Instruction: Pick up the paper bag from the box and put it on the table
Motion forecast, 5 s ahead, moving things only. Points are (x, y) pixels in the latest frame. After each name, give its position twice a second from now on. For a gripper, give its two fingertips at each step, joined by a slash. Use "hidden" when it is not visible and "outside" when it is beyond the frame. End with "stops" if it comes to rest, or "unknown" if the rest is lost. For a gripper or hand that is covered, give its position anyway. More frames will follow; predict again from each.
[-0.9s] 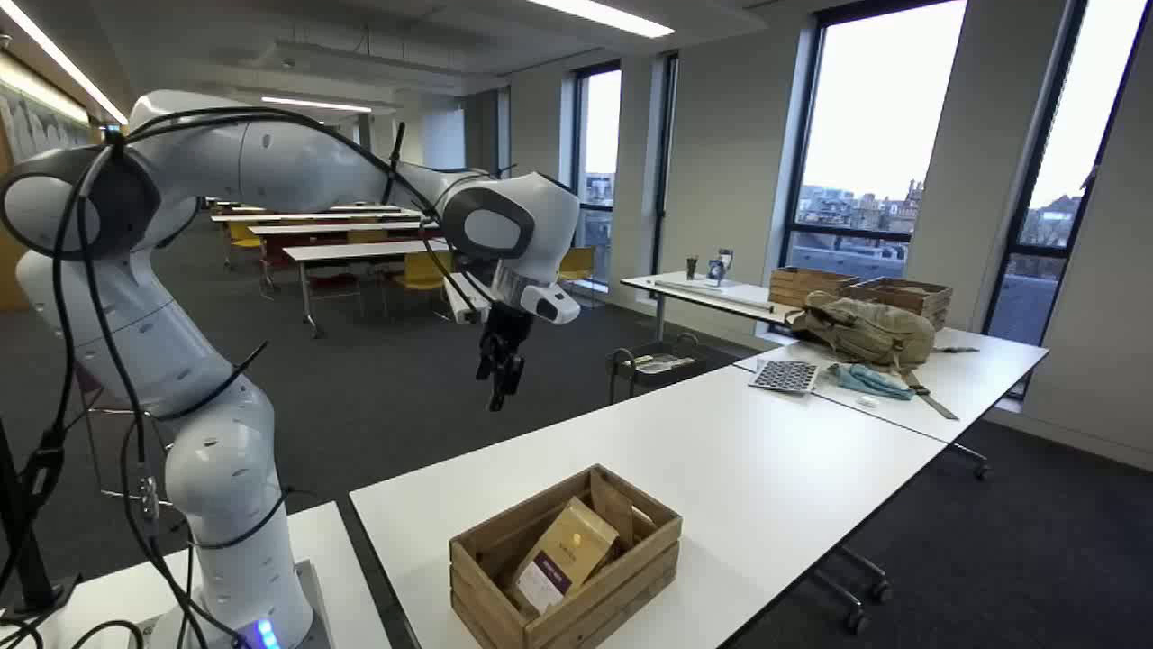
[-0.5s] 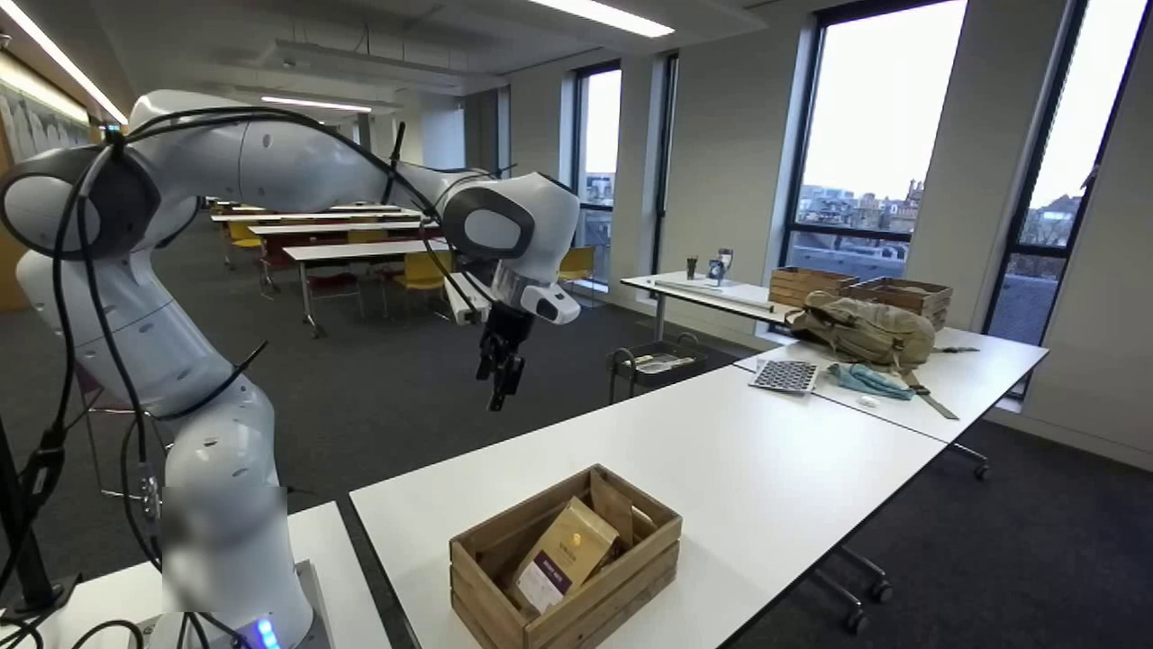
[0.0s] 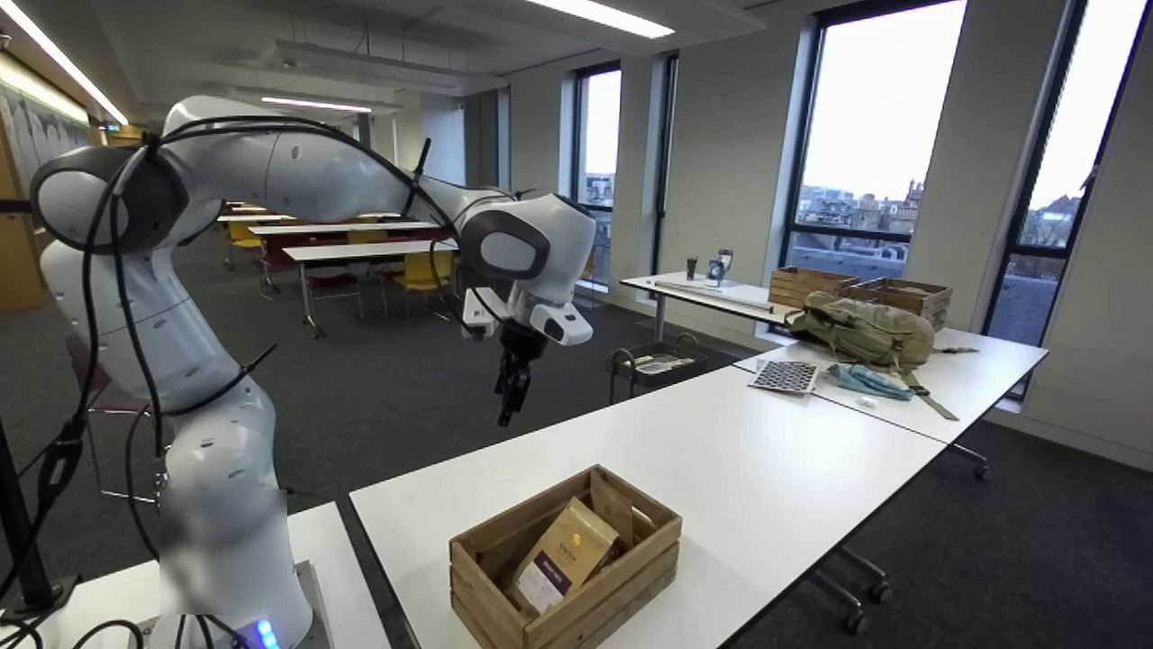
brown paper bag: (602, 534) (602, 534) (602, 534) (602, 534) (602, 534) (602, 534) (602, 534) (602, 534) (603, 528) (607, 507) (608, 482)
gripper: (502, 427)/(501, 397) (530, 454)/(546, 424) (545, 456)/(568, 428) (546, 460)/(568, 432) (566, 473)/(588, 445) (579, 492)/(602, 464) (588, 502)/(613, 475) (595, 505)/(617, 482) (602, 510)/(609, 503) (611, 498)/(611, 498) (600, 450)/(600, 449)

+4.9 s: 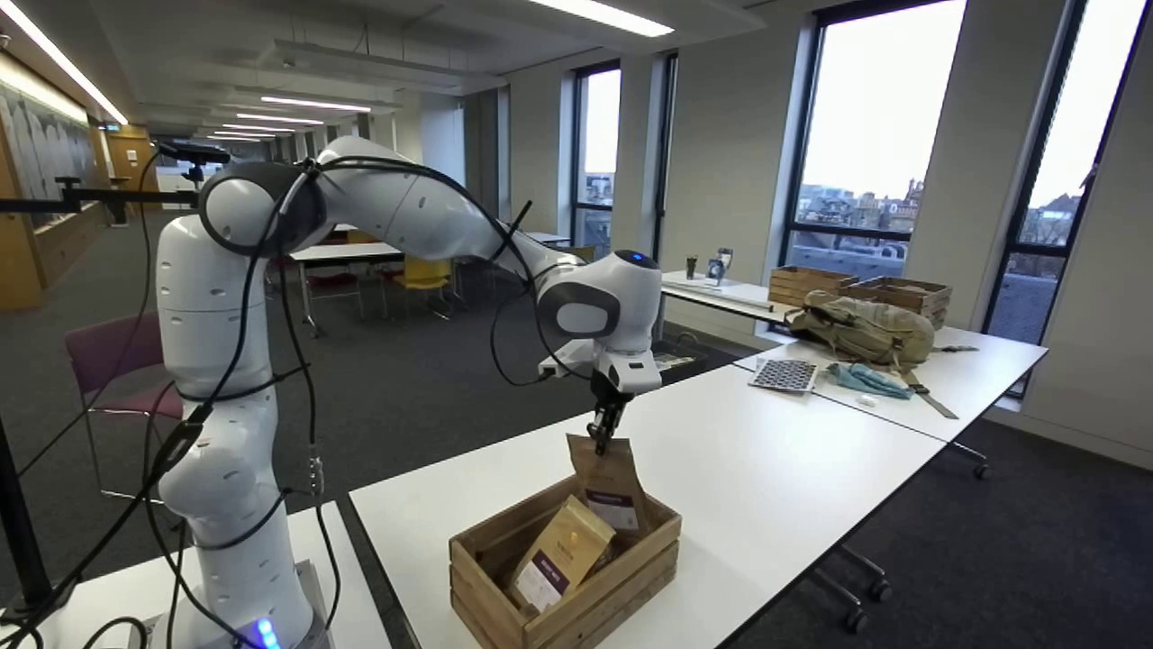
brown paper bag: (611, 489) (588, 444) (569, 420) (526, 425) (504, 442) (501, 446) (498, 451) (497, 457) stops
gripper: (603, 457)/(603, 457) (580, 406)/(580, 406) (562, 385)/(562, 385) (522, 392)/(522, 392) (504, 410)/(504, 410) (496, 420)/(496, 420) (500, 414)/(500, 414) (504, 437)/(504, 436) (518, 438)/(510, 429) (544, 408)/(528, 394) (546, 404)/(532, 389)

